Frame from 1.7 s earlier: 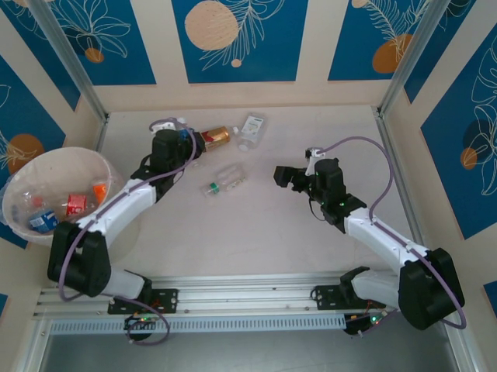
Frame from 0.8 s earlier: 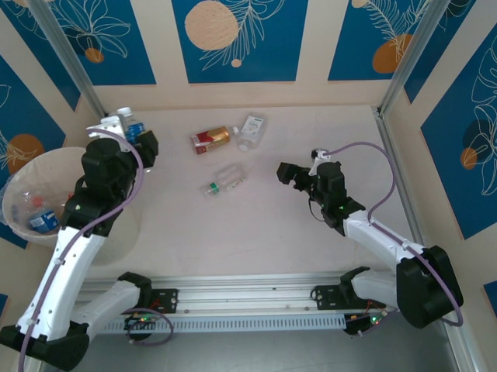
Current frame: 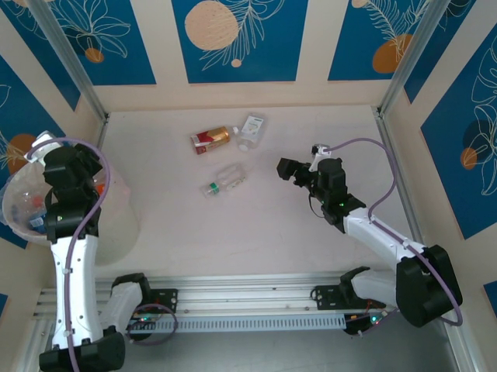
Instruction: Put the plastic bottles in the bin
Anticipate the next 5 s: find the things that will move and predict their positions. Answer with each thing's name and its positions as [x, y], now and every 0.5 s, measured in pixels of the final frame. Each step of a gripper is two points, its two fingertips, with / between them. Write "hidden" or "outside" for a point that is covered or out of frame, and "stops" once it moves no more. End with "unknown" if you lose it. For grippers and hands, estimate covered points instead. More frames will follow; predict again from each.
blue-label water bottle: [73, 164] hidden hidden hidden [75, 181] stops
clear bottle with green band: [225, 181] [225, 181] [225, 181] [225, 181] [225, 181] [225, 181] [225, 181] [225, 181] [225, 180] [225, 175] [219, 164]
robot's left gripper: [59, 162]/[77, 148] [50, 179]/[60, 160] [52, 187]/[66, 154] [113, 143]/[137, 122] [190, 136]/[214, 135] [214, 161]/[235, 169] [219, 164]/[238, 177] [220, 171]/[235, 181] [224, 170]/[235, 177] [226, 170]/[237, 176] [222, 157]/[234, 162]
robot's right gripper: [283, 160]/[306, 164] [281, 156]/[304, 160] [278, 159]/[301, 162] [274, 160]/[296, 164] [274, 161]/[296, 169] [278, 160]/[300, 168] [287, 161]/[309, 168] [296, 164]/[318, 173] [299, 166]/[320, 176] [294, 169]/[316, 177] [284, 166]/[304, 171]

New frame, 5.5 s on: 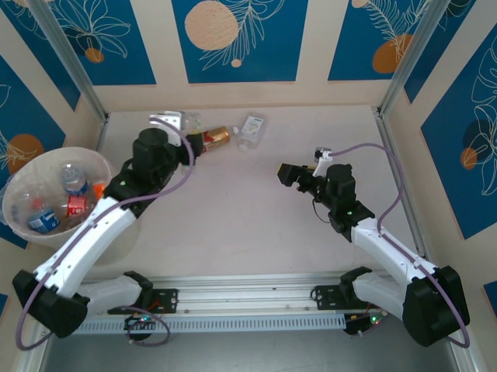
clear bottle with green band: [189, 139] [123, 132] [97, 136] hidden hidden hidden hidden hidden hidden hidden [93, 189]
clear bottle with white label: [251, 131] [251, 131] [251, 131] [251, 131] [251, 131] [251, 131] [251, 131] [250, 132] [252, 134] [255, 139] [258, 141]
robot's left gripper: [180, 131]/[197, 133] [107, 118]/[128, 113] [53, 136]/[73, 126] [60, 162]/[79, 154] [67, 170]/[103, 154] [99, 157]/[131, 147] [148, 151]/[166, 148] [163, 157]/[177, 155] [173, 161]/[188, 158] [180, 163]/[196, 160] [181, 164]/[197, 160]
robot's right gripper: [281, 165]/[302, 167] [280, 166]/[300, 169] [280, 165]/[300, 168] [278, 166]/[299, 169] [274, 165]/[295, 168] [271, 161]/[291, 164] [254, 149]/[275, 156] [240, 128]/[263, 135] [249, 141]/[267, 145] [250, 149]/[274, 151] [250, 145]/[274, 146]

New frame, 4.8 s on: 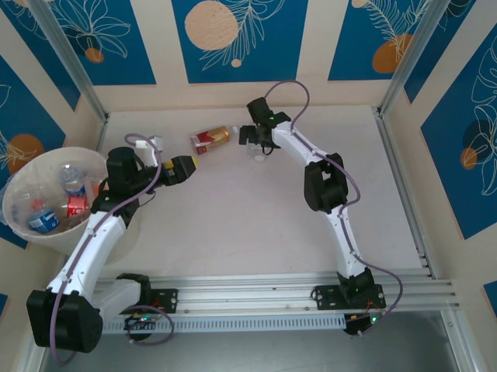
clear bottle with white label: [257, 141] [258, 142] [257, 135] [248, 150] [238, 166] [235, 168] [222, 158] [189, 147] [127, 134] [70, 145] [36, 152]
robot's left gripper: [181, 164]/[197, 161] [181, 166]/[198, 162] [189, 165]/[206, 162] [215, 159]/[230, 155] [223, 158]/[240, 154] [224, 157]/[236, 154] [223, 154]/[233, 151] [186, 142]/[199, 141] [117, 125]/[137, 123] [45, 135]/[69, 127] [12, 171]/[34, 161]
robot's right gripper: [246, 140]/[270, 142] [253, 154]/[275, 154] [254, 154]/[275, 153] [244, 170]/[262, 165] [231, 186]/[246, 179] [230, 189]/[244, 179] [234, 185]/[251, 170] [278, 158]/[302, 156] [286, 154]/[310, 160] [280, 155]/[303, 159] [278, 148]/[300, 152]

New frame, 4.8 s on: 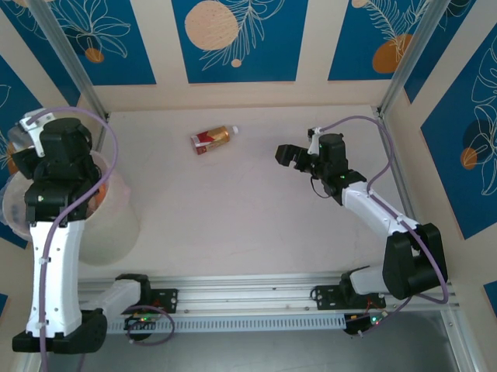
clear bottle with white label: [36, 152] hidden hidden hidden [66, 206] stops
robot's left gripper: [22, 153]/[45, 144] [14, 187]/[44, 176] [27, 181]/[67, 164] [74, 152]/[107, 134] [179, 121]/[210, 123] [195, 124]/[221, 124] [194, 126]/[216, 123] [201, 136]/[222, 135] [208, 133]/[231, 140] [210, 137]/[228, 144] [209, 140]/[228, 149]
robot's right gripper: [279, 150]/[301, 154] [276, 148]/[298, 153] [276, 150]/[298, 155] [275, 151]/[296, 156] [281, 154]/[302, 157] [290, 163]/[312, 165] [273, 177]/[293, 171] [270, 179]/[290, 172] [270, 179]/[290, 172] [272, 180]/[293, 174] [273, 180]/[294, 174]

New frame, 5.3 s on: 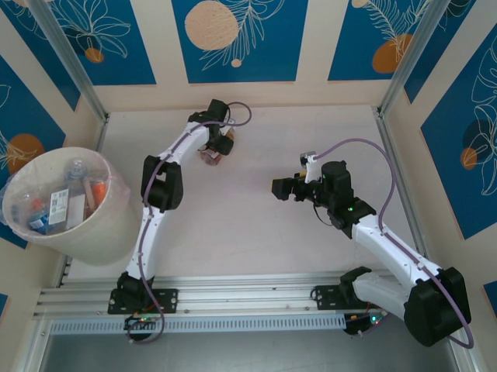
bottle with red and gold label: [218, 144] [219, 137] [201, 119] [126, 110] [27, 157] [35, 182] [43, 197] [49, 197] stops
robot's left gripper: [213, 143]/[225, 149] [214, 133]/[227, 139] [203, 122]/[218, 126] [113, 107]/[136, 107] [26, 169]/[50, 160] [18, 203]/[51, 190] [29, 187]/[68, 170] [40, 184]/[76, 166] [80, 144]/[118, 132] [189, 137]/[217, 145] [173, 169]/[201, 177]
robot's right gripper: [273, 181]/[294, 175] [275, 181]/[297, 176] [275, 179]/[297, 174] [274, 171]/[296, 166] [265, 161]/[287, 156] [260, 157]/[281, 151] [254, 162]/[275, 156] [253, 162]/[274, 155] [253, 162]/[275, 155] [280, 159]/[305, 158] [326, 162]/[353, 169]

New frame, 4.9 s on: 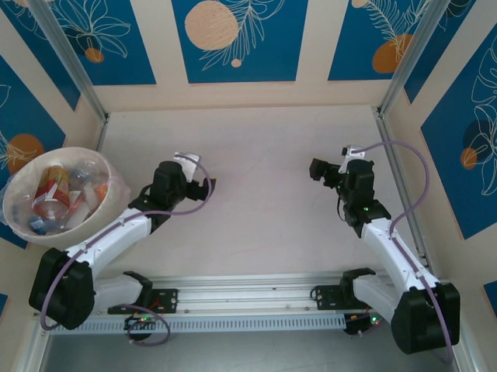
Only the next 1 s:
robot's left gripper: [183, 168]/[210, 177] [142, 186]/[170, 187] [151, 181]/[177, 184]
robot's right gripper: [318, 160]/[345, 165] [333, 177]/[357, 185] [326, 170]/[350, 175]

